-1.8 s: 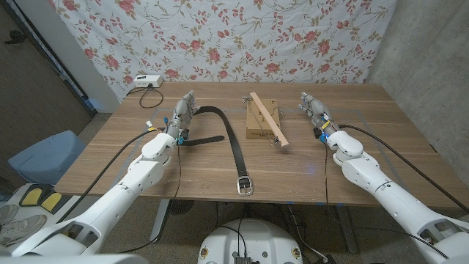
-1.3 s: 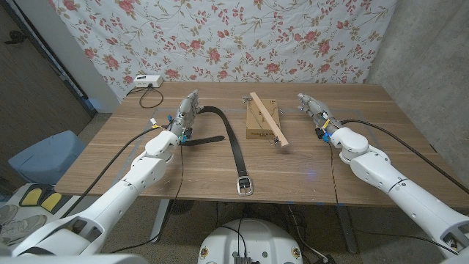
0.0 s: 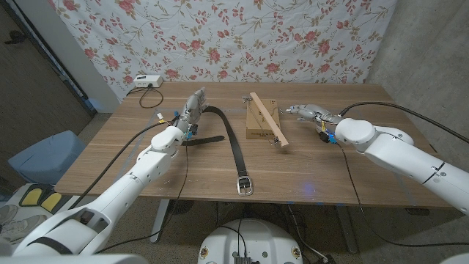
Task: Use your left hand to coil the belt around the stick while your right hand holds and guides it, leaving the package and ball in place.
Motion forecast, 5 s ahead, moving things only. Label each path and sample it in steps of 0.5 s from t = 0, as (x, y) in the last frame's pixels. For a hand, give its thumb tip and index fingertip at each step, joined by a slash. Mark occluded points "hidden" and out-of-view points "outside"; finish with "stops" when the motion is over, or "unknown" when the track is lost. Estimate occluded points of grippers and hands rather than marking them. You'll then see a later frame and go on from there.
wooden hanger stick with metal clips: (268, 120) (268, 120) (268, 120) (268, 120) (268, 120) (268, 120) (268, 120) (269, 120) (271, 125) (273, 129) (273, 132)
right robot hand: (298, 119)/(287, 111) (299, 123)/(284, 116) (299, 126)/(283, 120) (298, 128)/(281, 124) (294, 130)/(277, 127) (287, 129)/(272, 130) (282, 128)/(270, 129) (279, 128)/(270, 127) (280, 133)/(271, 134) (281, 139)/(272, 141) (281, 143)/(274, 145)

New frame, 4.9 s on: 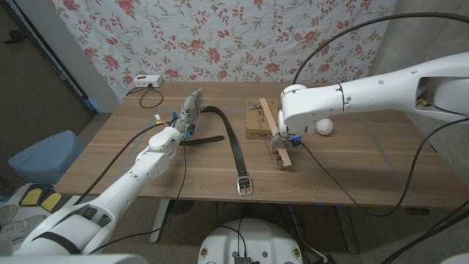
wooden hanger stick with metal clips: (274, 132) (269, 130) (264, 128) (264, 117) (264, 100) (265, 98) (266, 95) (269, 95) (271, 94) stops
left robot hand: (205, 106)/(202, 88) (204, 107)/(201, 88) (204, 107)/(201, 89) (202, 102)/(204, 91) (192, 99)/(202, 91) (183, 104)/(186, 98) (174, 109)/(170, 105) (167, 113)/(157, 119) (166, 128)/(158, 133) (175, 125)/(169, 132) (163, 121)/(155, 128)
right robot hand: (281, 143)/(273, 147) (280, 142)/(279, 139) (279, 140)/(285, 131) (281, 133)/(286, 122) (283, 117)/(288, 106) (285, 114)/(289, 102) (287, 110)/(290, 98) (290, 109)/(293, 98) (291, 108)/(295, 97) stops

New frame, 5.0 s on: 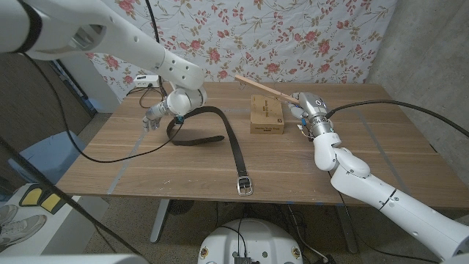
black leather belt: (219, 136) (219, 136) (219, 136) (219, 136) (219, 136) (218, 136) (219, 136) (223, 135) (227, 126) (231, 114) (236, 108)
wooden hanger stick with metal clips: (273, 92) (272, 92) (272, 92) (272, 92) (273, 92) (273, 92) (274, 89) (274, 86) (272, 84) (271, 82) (269, 78)
left robot hand: (163, 121)/(155, 128) (157, 120)/(148, 128) (152, 120)/(142, 127) (154, 122)/(143, 130) (166, 130)/(155, 137) (168, 130)/(160, 133) (170, 125)/(161, 126) (182, 114)/(172, 115) (193, 87)/(182, 86) (206, 55)/(197, 50) (217, 40)/(210, 31)
right robot hand: (291, 106)/(295, 94) (291, 106)/(295, 94) (291, 106)/(295, 94) (291, 106)/(296, 94) (292, 106)/(296, 94) (292, 105)/(297, 93) (293, 104)/(297, 92) (292, 101)/(296, 90) (291, 100)/(295, 88) (290, 98)/(295, 86) (289, 96)/(294, 84)

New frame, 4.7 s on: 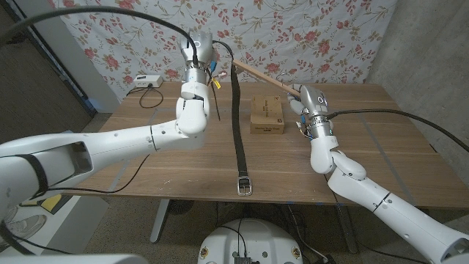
black leather belt: (233, 110) (237, 106) (242, 103) (245, 97) (248, 92) (251, 88) (254, 85) (257, 83) (260, 89) (261, 95) (261, 96)
wooden hanger stick with metal clips: (271, 81) (268, 77) (265, 73) (263, 77) (260, 81) (258, 84) (259, 81) (259, 78) (269, 71) (277, 61) (283, 56)
left robot hand: (213, 44)/(205, 37) (220, 37)/(213, 27) (226, 29)/(221, 18) (233, 23)/(228, 13) (240, 16)/(234, 9) (246, 11)/(240, 7) (249, 15)/(244, 15) (253, 20)/(248, 22) (256, 37)/(250, 40) (257, 58)/(251, 59) (250, 74)/(245, 75)
right robot hand: (290, 98)/(295, 86) (289, 95)/(293, 83) (287, 93)/(292, 81) (284, 94)/(289, 82) (281, 95)/(286, 84) (279, 96)/(284, 85) (279, 93)/(284, 82) (280, 91)/(284, 80) (287, 86)/(292, 74) (295, 82)/(300, 70) (301, 79)/(306, 66)

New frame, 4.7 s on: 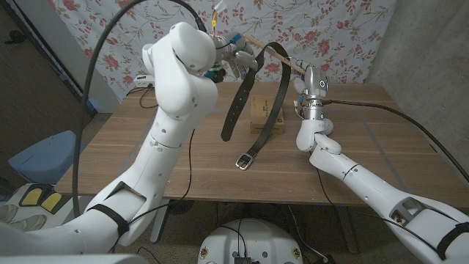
black leather belt: (262, 97) (260, 95) (258, 94) (254, 92) (244, 84) (238, 80) (235, 78) (236, 78) (235, 75) (240, 71) (246, 65)
wooden hanger stick with metal clips: (279, 57) (286, 55) (293, 52) (298, 51) (294, 54) (282, 61) (270, 69) (259, 76) (251, 81) (245, 84) (242, 83)
left robot hand: (256, 66)/(251, 67) (246, 79)/(240, 81) (235, 91)/(230, 96) (222, 99)/(218, 106) (204, 89)/(199, 96) (201, 71)/(196, 78) (201, 55)/(197, 62) (208, 38)/(204, 46) (219, 23)/(216, 32) (238, 14)/(234, 22) (259, 10)/(254, 18)
right robot hand: (298, 80)/(303, 67) (303, 78)/(308, 66) (309, 76)/(314, 64) (313, 74)/(319, 62) (311, 75)/(316, 63) (302, 78)/(303, 64) (294, 83)/(290, 65) (286, 87)/(277, 68) (278, 91)/(269, 73) (272, 92)/(264, 76) (267, 91)/(260, 77)

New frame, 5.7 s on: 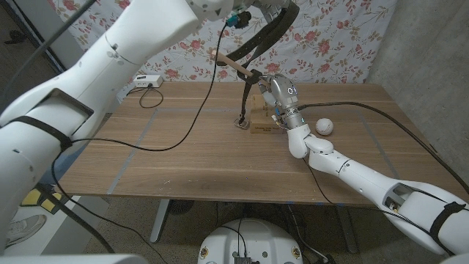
black leather belt: (255, 58) (264, 52) (285, 50) (283, 63) (277, 75) (268, 77) (256, 72) (246, 68) (238, 65) (235, 65) (233, 66)
wooden hanger stick with metal clips: (245, 71) (247, 73) (248, 70) (259, 66) (270, 58) (272, 52) (273, 52) (274, 51) (276, 49) (275, 50) (274, 52)
left robot hand: (289, 3)/(282, 12) (309, 0)/(303, 4) (331, 0)/(322, 7) (320, 24)/(314, 31) (297, 49)/(292, 51) (274, 58)/(270, 53) (250, 52)/(245, 47) (228, 56)/(222, 51) (209, 68)/(201, 64) (201, 75)/(194, 73) (196, 80)/(189, 83)
right robot hand: (262, 87)/(261, 76) (262, 87)/(262, 76) (267, 86)/(265, 75) (278, 83)/(277, 71) (287, 78)/(288, 65) (288, 75)/(289, 62) (287, 74)/(289, 62) (288, 73)/(291, 61) (290, 71)/(294, 59) (292, 70)/(295, 58) (294, 69)/(295, 56)

